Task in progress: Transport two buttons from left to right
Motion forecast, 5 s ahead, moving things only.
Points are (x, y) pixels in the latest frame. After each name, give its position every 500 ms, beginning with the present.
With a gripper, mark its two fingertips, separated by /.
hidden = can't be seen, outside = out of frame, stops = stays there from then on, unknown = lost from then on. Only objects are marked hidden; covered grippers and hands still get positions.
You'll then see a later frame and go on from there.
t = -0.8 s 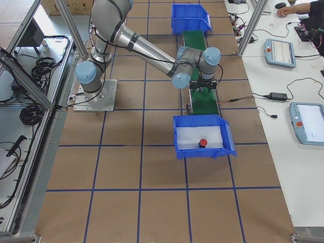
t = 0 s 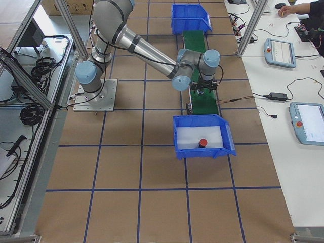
yellow push button: (201, 91) (201, 92) (202, 91) (204, 94) (204, 118) (201, 131) (198, 133) stops
robot's right gripper: (195, 91)/(209, 91) (195, 92)/(209, 92) (198, 93)/(206, 92) (202, 92)/(208, 91) (202, 118)/(209, 118) (198, 135)/(205, 134) (196, 135)/(202, 134) (192, 132)/(207, 130) (179, 110)/(197, 110) (168, 77)/(184, 83) (169, 40)/(182, 47)

